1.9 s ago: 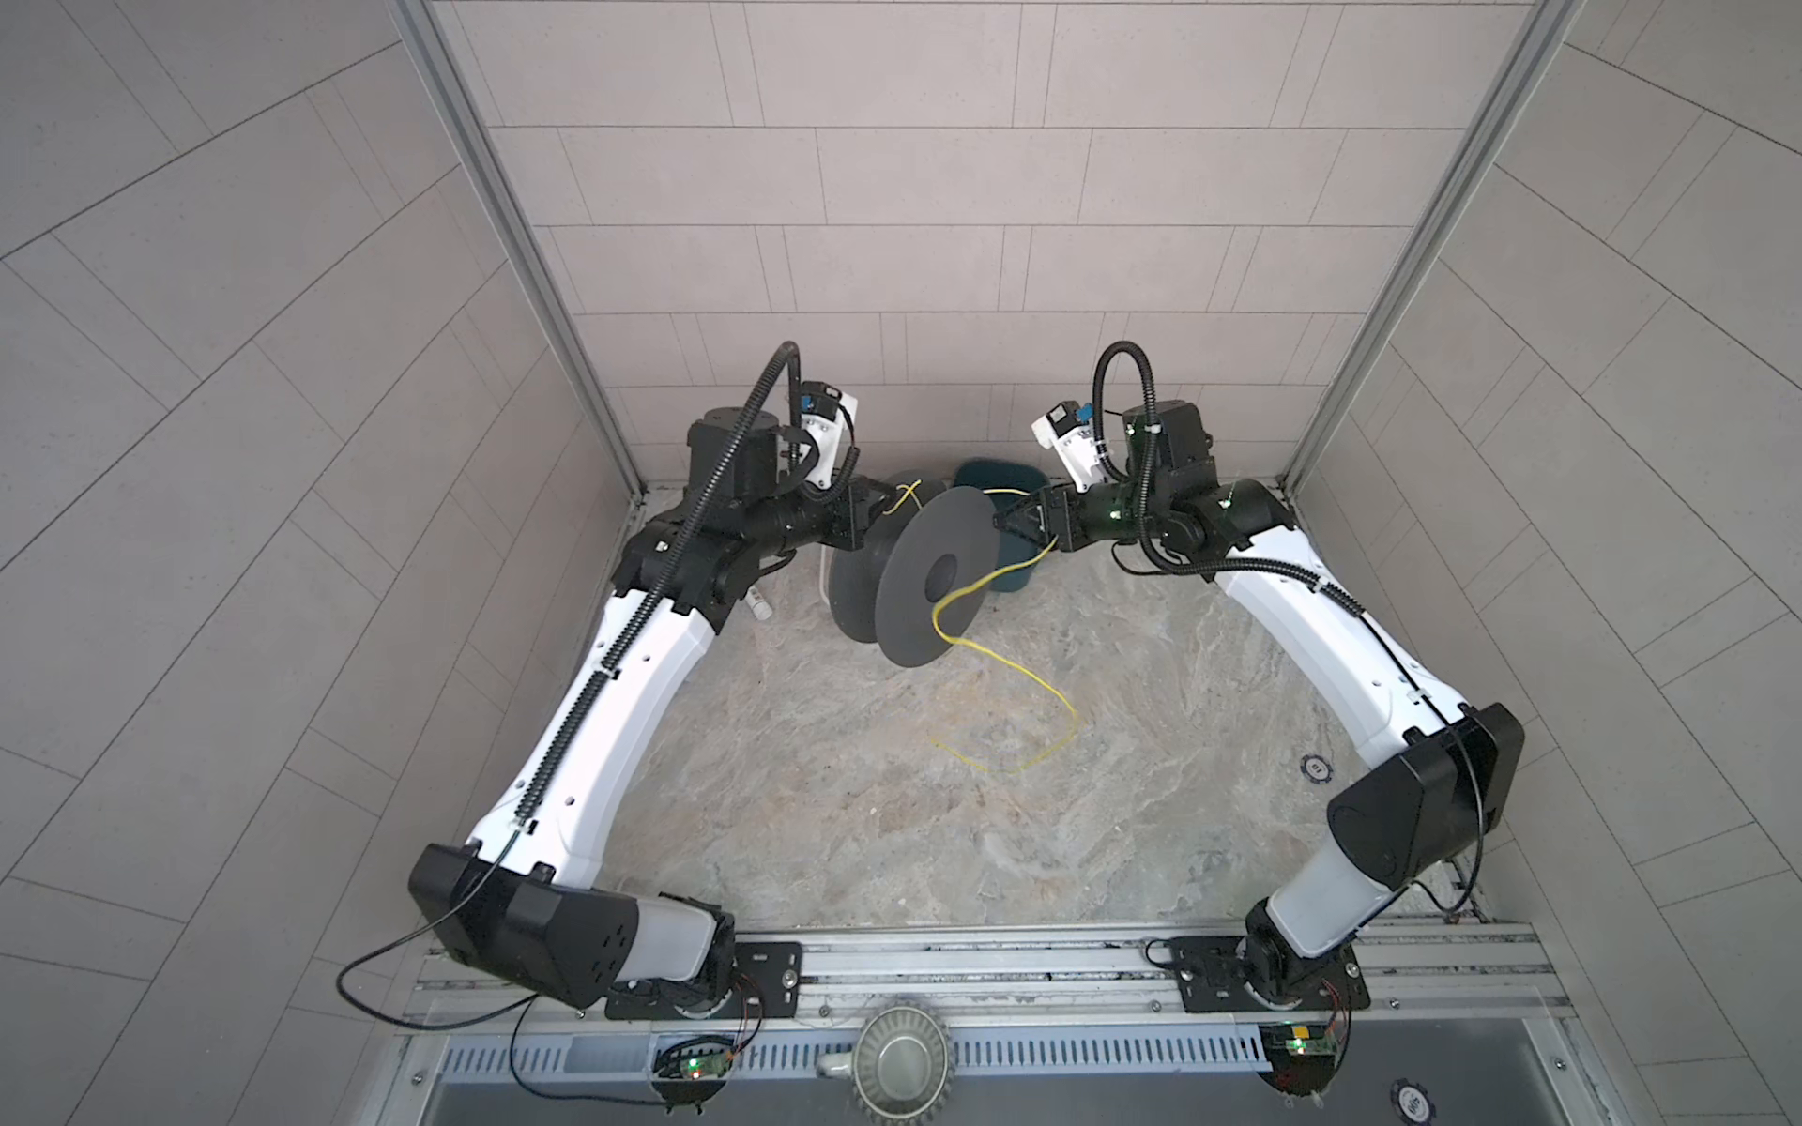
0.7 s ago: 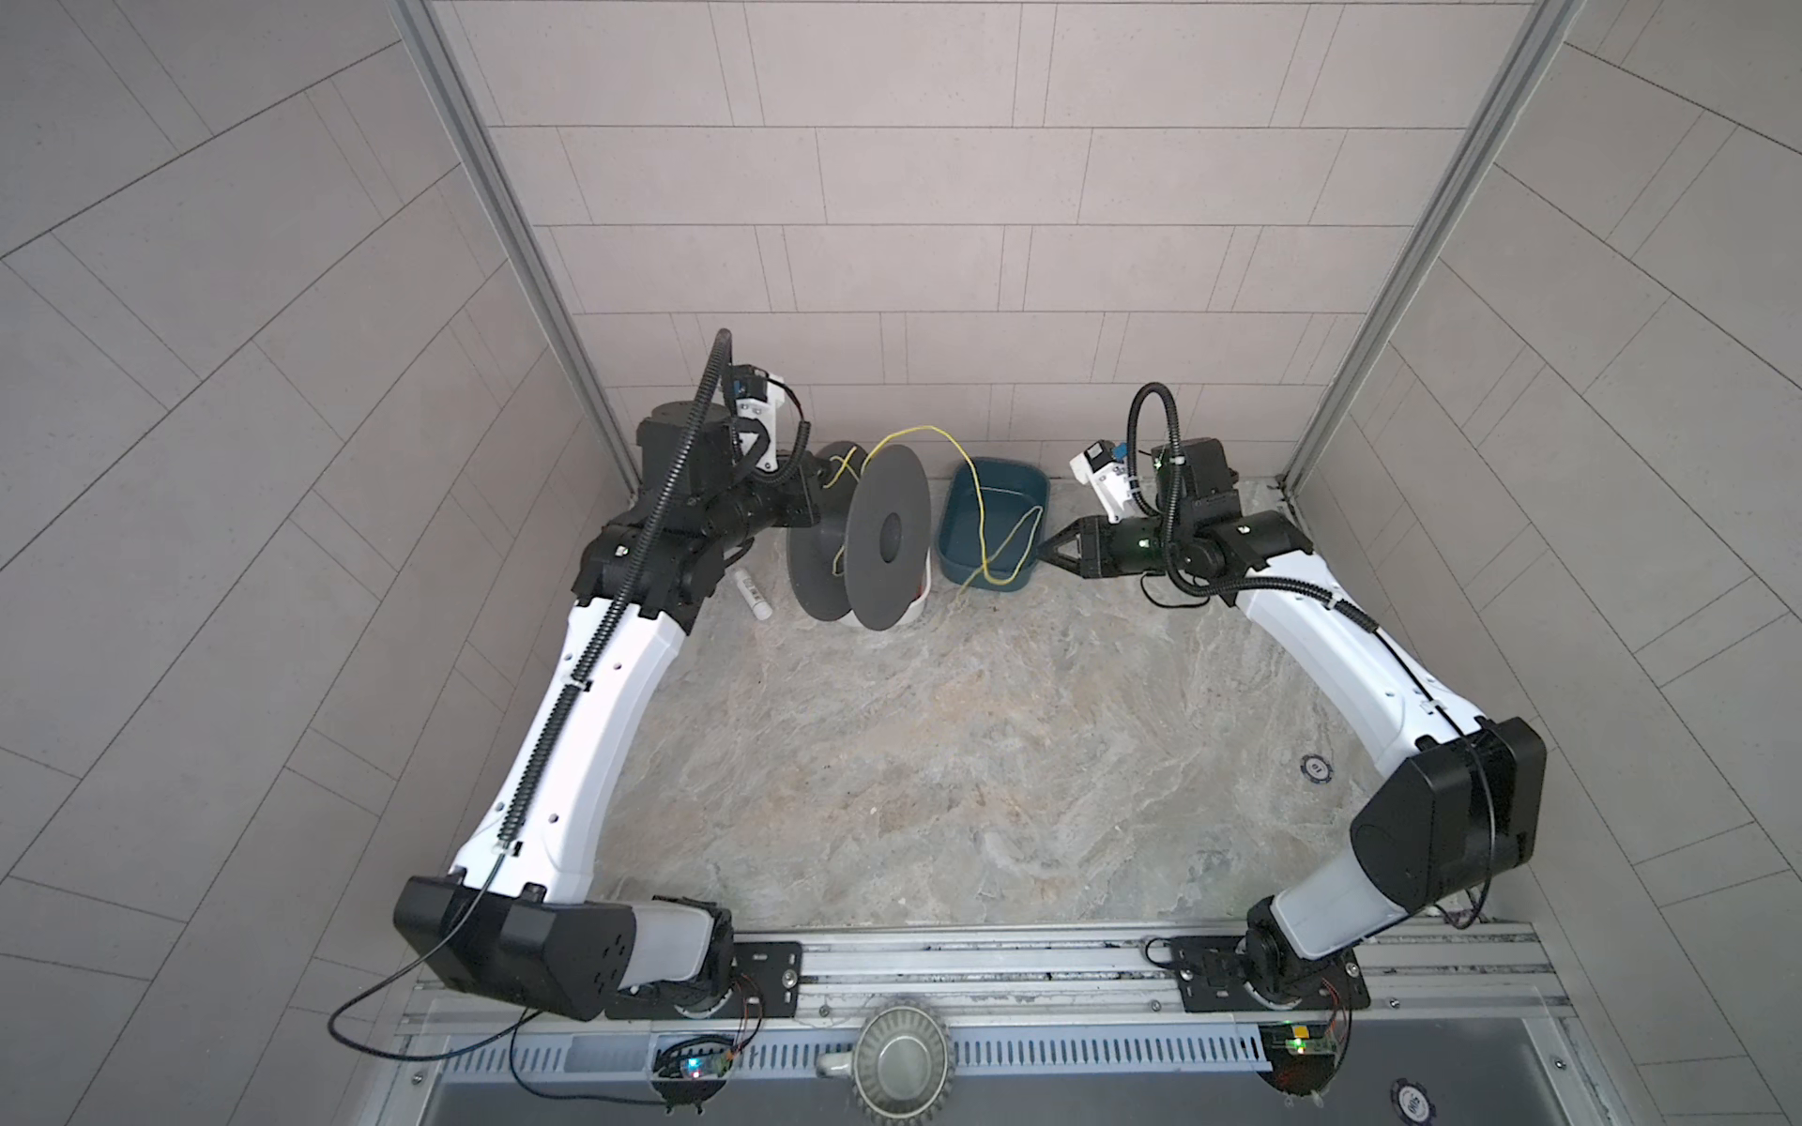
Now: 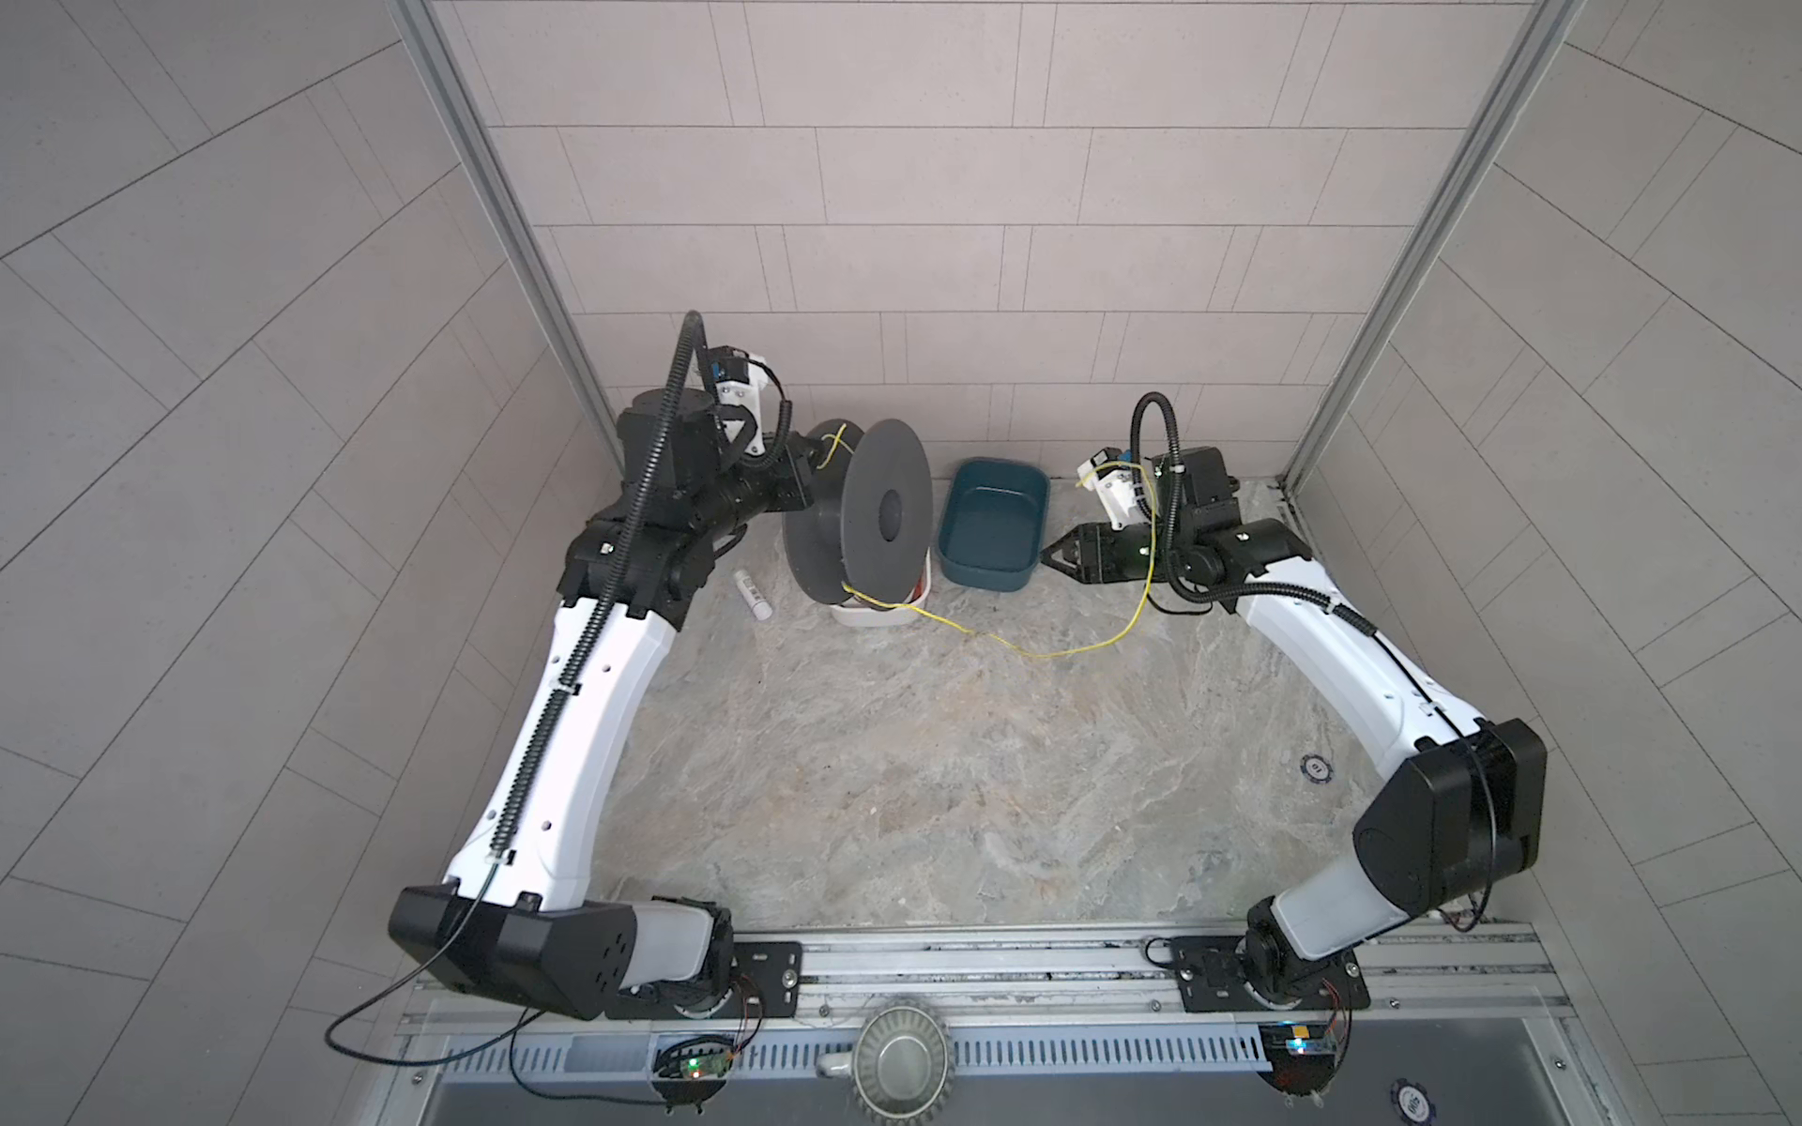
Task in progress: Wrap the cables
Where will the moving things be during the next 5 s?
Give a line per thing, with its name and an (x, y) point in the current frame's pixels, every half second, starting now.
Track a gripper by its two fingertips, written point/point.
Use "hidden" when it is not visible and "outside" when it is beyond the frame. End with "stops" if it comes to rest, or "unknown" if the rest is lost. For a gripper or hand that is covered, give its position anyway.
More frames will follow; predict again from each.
dark grey spool: (856, 512) (846, 506) (840, 501) (834, 500) (838, 508) (846, 516) (843, 520) (840, 524) (838, 528) (836, 532) (839, 571)
yellow cable: (1019, 588) (996, 569) (980, 578) (980, 557) (982, 553) (989, 570) (991, 579) (985, 581) stops
left gripper: (831, 445)/(831, 467) (818, 438)/(818, 461) (809, 433)/(812, 455) (800, 432)/(806, 455) (802, 440)/(808, 463) (807, 449)/(813, 471) (806, 448)/(811, 471) (804, 451)/(810, 473) (803, 455)/(809, 477) (802, 459)/(808, 481) (819, 507)/(825, 526)
right gripper: (1039, 555)/(1042, 563) (1072, 571)/(1074, 580) (1130, 590)/(1132, 603) (1140, 595)/(1148, 614) (1068, 643)/(1099, 661) (997, 676)/(1042, 690) (1010, 692)/(1046, 700) (1022, 690)/(1050, 695) (1029, 683)/(1050, 688) (1036, 676)/(1050, 681) (1070, 616)/(1078, 622)

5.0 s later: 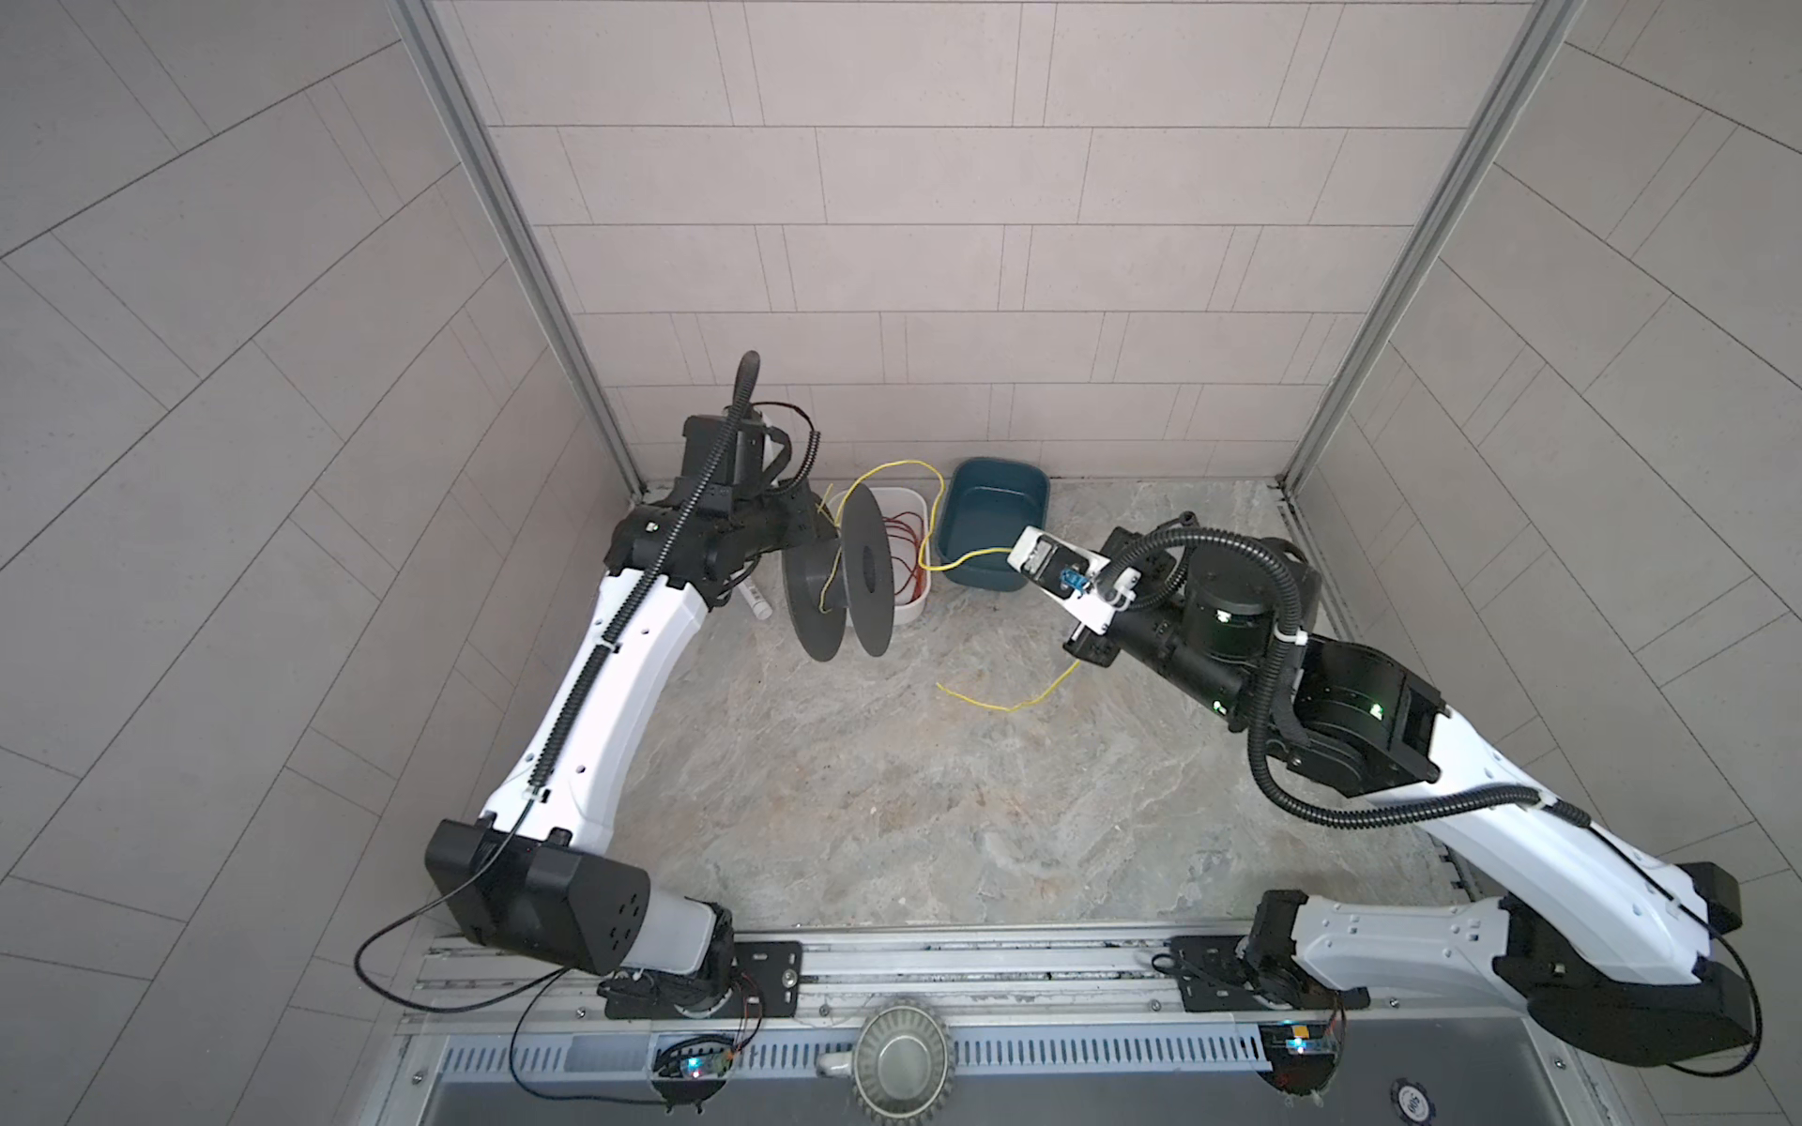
dark grey spool: (839, 571) (833, 594) (837, 579) (842, 564) (844, 543) (838, 501) (816, 484) (811, 493) (777, 473) (757, 473) (781, 487)
yellow cable: (971, 577) (963, 543) (983, 514) (1003, 485) (1020, 466) (1026, 488) (1016, 526) (1019, 540) (960, 586) (949, 639) (932, 647)
left gripper: (819, 507)/(825, 526) (828, 538)/(831, 555) (821, 517)/(821, 536) (814, 495)/(810, 518) (802, 472)/(798, 497) (772, 438)/(776, 463) (743, 426)/(751, 452) (740, 436)/(746, 462) (709, 431)/(721, 450) (704, 431)/(715, 448) (740, 442)/(750, 458)
right gripper: (1070, 616)/(1078, 622) (1033, 535)/(1042, 540) (1081, 512)/(1088, 518) (1128, 489)/(1134, 496) (1162, 478)/(1168, 487) (1146, 518)/(1152, 527) (1123, 556)/(1128, 564) (1126, 563)/(1132, 571) (1064, 614)/(1070, 619) (1005, 676)/(1011, 681) (960, 645)/(965, 647)

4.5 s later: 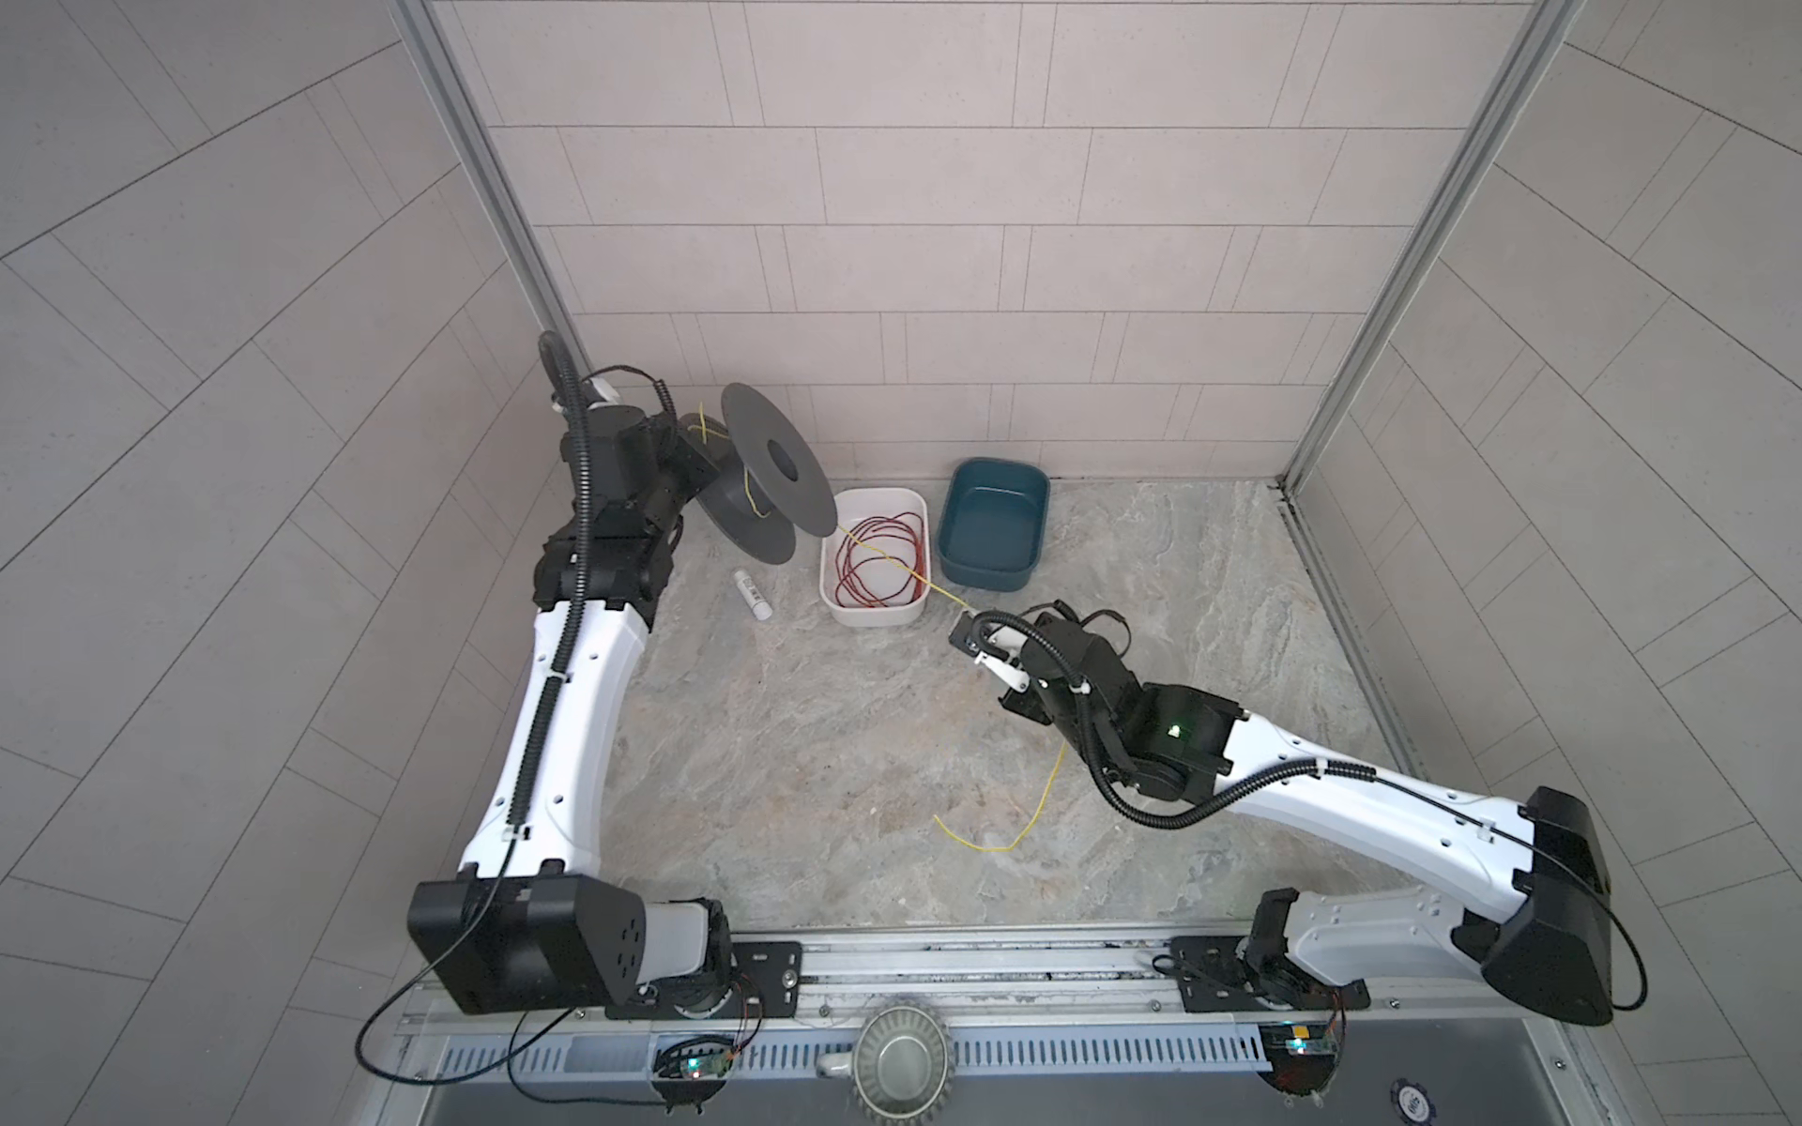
dark grey spool: (757, 473) (781, 487) (805, 501) (829, 516) (851, 535) (867, 559) (881, 569) (888, 559) (893, 544) (898, 529) (889, 512)
yellow cable: (949, 639) (932, 647) (914, 654) (906, 650) (916, 620) (933, 578) (952, 515) stops
left gripper: (704, 431)/(715, 448) (740, 442)/(750, 458) (775, 452)/(785, 469) (811, 467)/(819, 484) (839, 481)/(843, 498) (864, 491)/(862, 511) (887, 498)/(878, 521) (879, 486)/(873, 510) (866, 471)/(863, 495) (853, 456)/(853, 481) (840, 443)/(842, 468)
right gripper: (1005, 676)/(1011, 681) (960, 645)/(965, 647) (914, 615)/(920, 612) (889, 574)/(894, 568) (914, 529)/(920, 523) (953, 532)/(958, 526) (1000, 504)/(1005, 498) (1016, 504)/(1022, 499) (1009, 525)/(1015, 521) (1002, 546)/(1008, 543) (993, 560)/(999, 555)

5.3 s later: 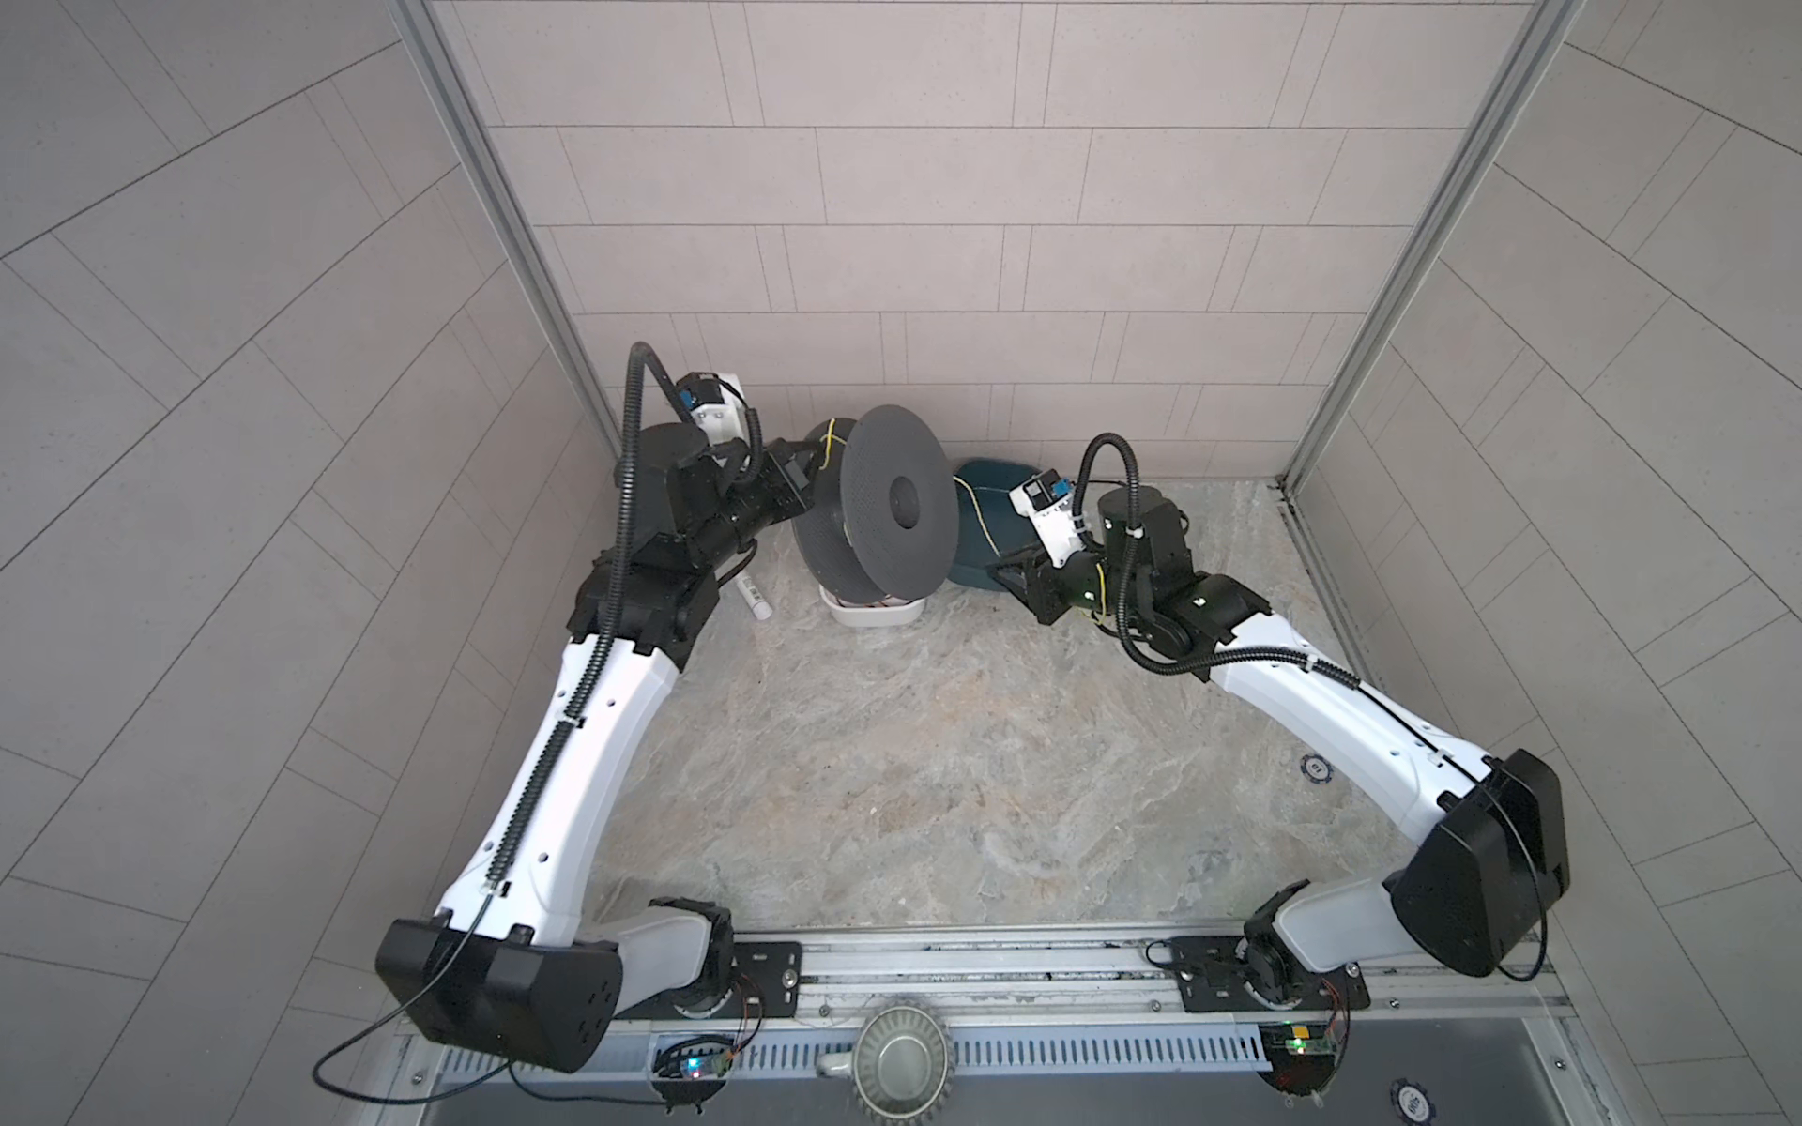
dark grey spool: (876, 507) (870, 505) (867, 501) (867, 498) (853, 496) (832, 492) (828, 494) (844, 515) (868, 542) (889, 572) (905, 589)
yellow cable: (955, 515) (951, 511) (949, 508) (951, 508) (924, 528) (882, 553) (862, 556) (850, 547) (854, 542) (889, 545) (918, 543)
left gripper: (828, 436)/(831, 462) (824, 434)/(827, 460) (822, 430)/(825, 455) (822, 428)/(825, 453) (804, 431)/(809, 456) (779, 436)/(788, 459) (781, 440)/(789, 462) (800, 459)/(808, 480) (831, 479)/(835, 501) (860, 504)/(859, 526) (887, 517)/(881, 540)
right gripper: (988, 569)/(994, 563) (996, 581)/(1002, 575) (1010, 587)/(1015, 582) (1025, 597)/(1031, 591) (1010, 625)/(1016, 620) (973, 660)/(979, 655) (922, 675)/(927, 669) (862, 652)/(868, 646) (838, 601)/(844, 595) (881, 540)/(886, 534) (927, 506)/(933, 501)

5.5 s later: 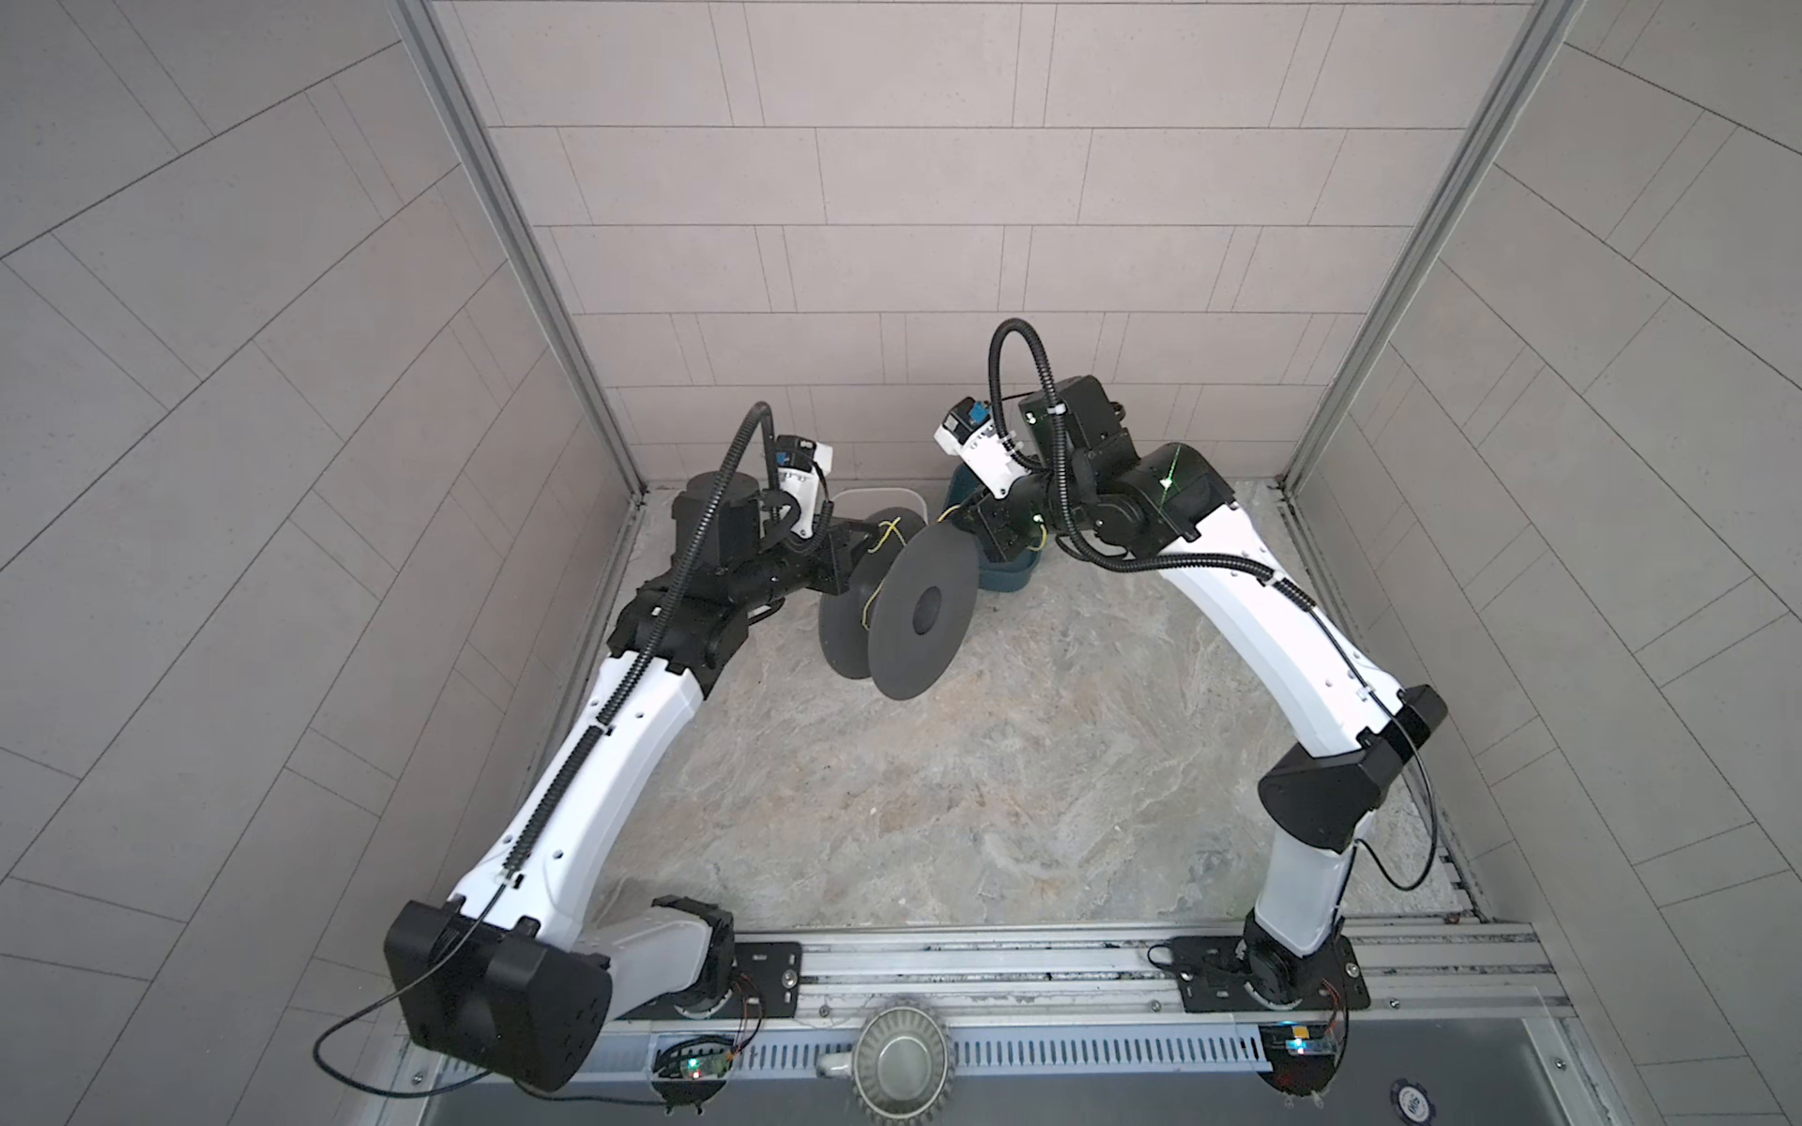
dark grey spool: (898, 602) (904, 594) (906, 596) (908, 597) (911, 597) (916, 596) (918, 586) (913, 571) (909, 563) stops
left gripper: (890, 526)/(881, 549) (895, 518)/(884, 540) (897, 518)/(886, 540) (899, 517)/(888, 539) (902, 515)/(891, 538) (901, 512)/(891, 534) (891, 499)/(884, 523) (878, 485)/(874, 510) (873, 479)/(870, 504) stops
right gripper: (946, 518)/(952, 512) (966, 526)/(971, 521) (979, 532)/(985, 527) (994, 539)/(1000, 533) (1011, 547)/(1016, 541) (1022, 556)/(1028, 550) (1024, 563)/(1031, 555) (1028, 572)/(1038, 560) (1031, 576)/(1042, 565) (1029, 582)/(1037, 574) (1028, 584)/(1033, 578)

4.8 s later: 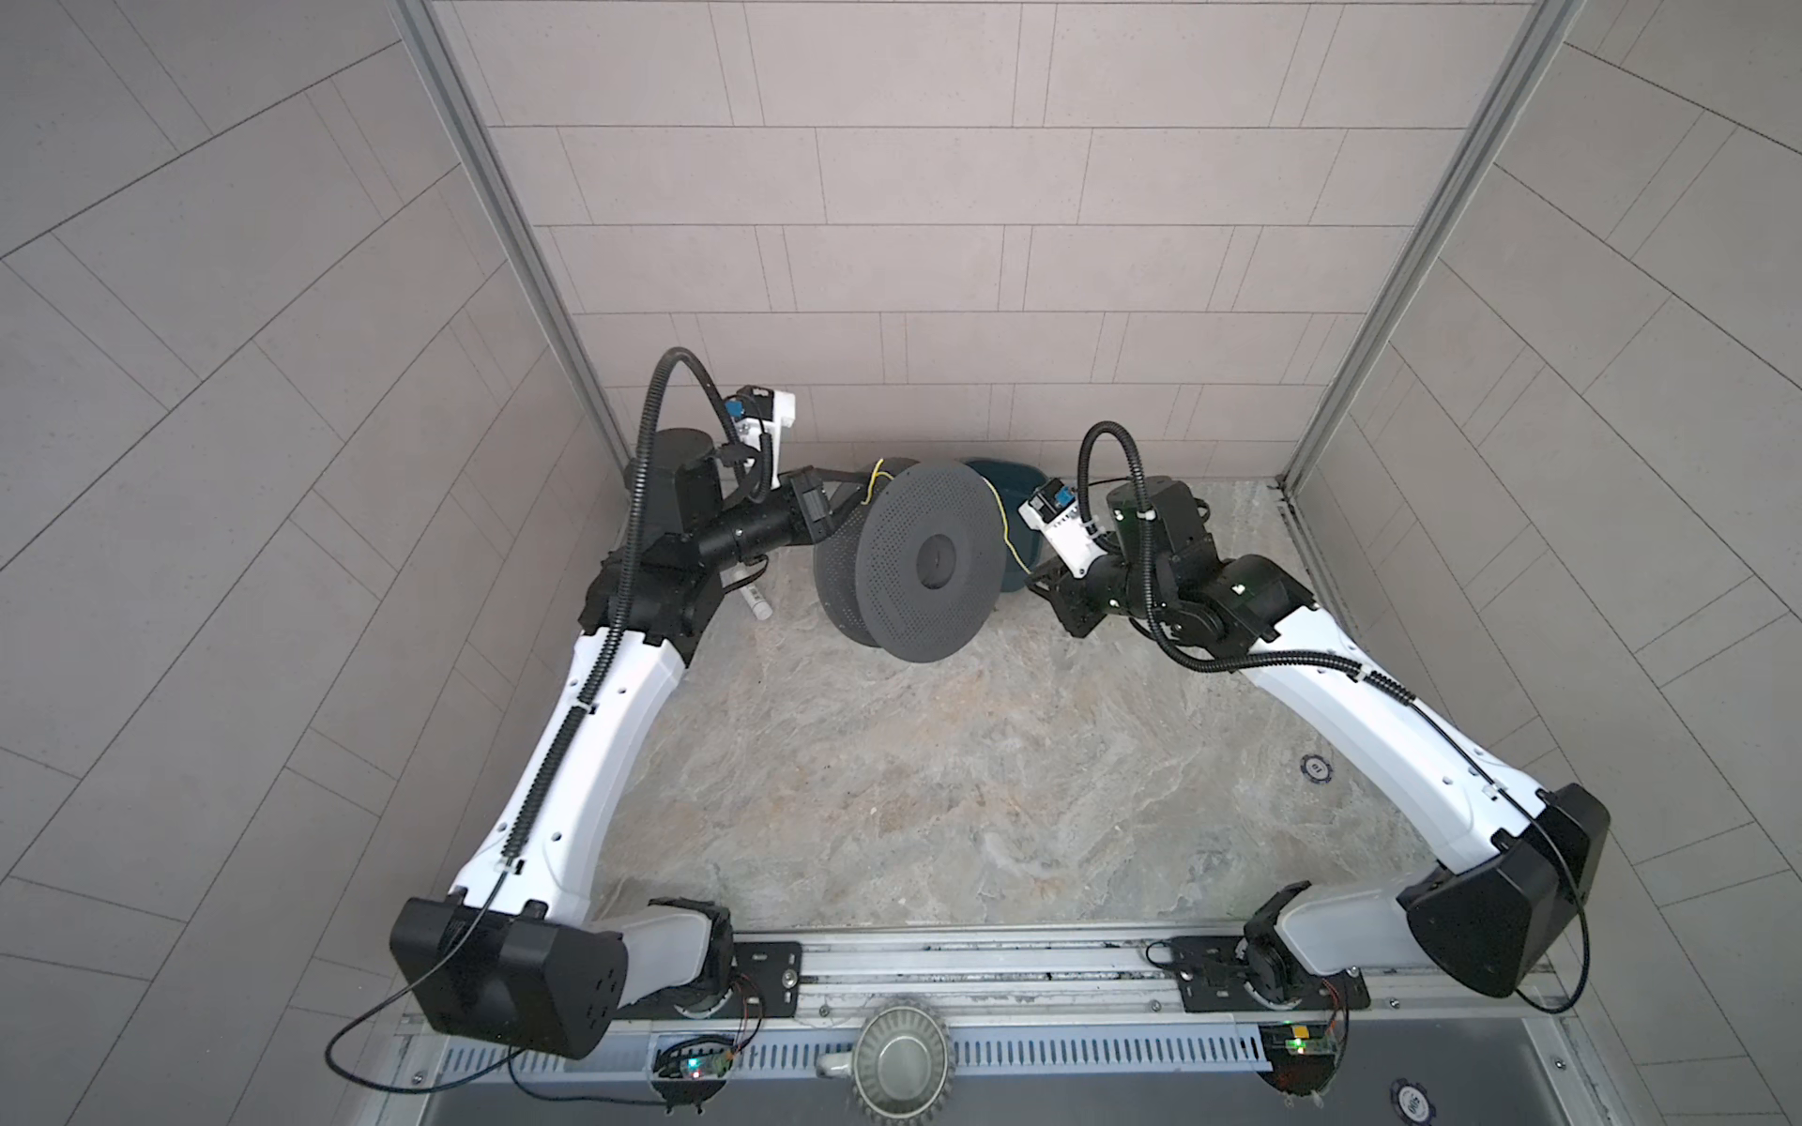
dark grey spool: (909, 560) (904, 546) (901, 533) (893, 529) (884, 529) (886, 519) (895, 515) (909, 509) (912, 497) (921, 502) (936, 519)
yellow cable: (938, 535) (929, 531) (923, 529) (907, 541) (890, 543) (887, 536) (891, 532) (898, 527) (897, 516) (904, 520) (919, 534)
left gripper: (876, 473)/(870, 498) (863, 463)/(861, 488) (851, 458)/(853, 482) (835, 471)/(842, 492) (831, 481)/(842, 498) (832, 475)/(847, 488) (840, 474)/(854, 485) (847, 472)/(862, 483) (843, 466)/(859, 476) (849, 471)/(866, 480) (868, 484)/(885, 494)
right gripper: (1028, 586)/(1033, 580) (1026, 583)/(1031, 577) (1011, 593)/(1016, 587) (973, 617)/(979, 612) (929, 628)/(935, 622) (919, 615)/(924, 609) (917, 609)/(923, 603) (922, 598)/(928, 593) (917, 579)/(926, 572) (928, 582)/(943, 574) (958, 603)/(979, 594)

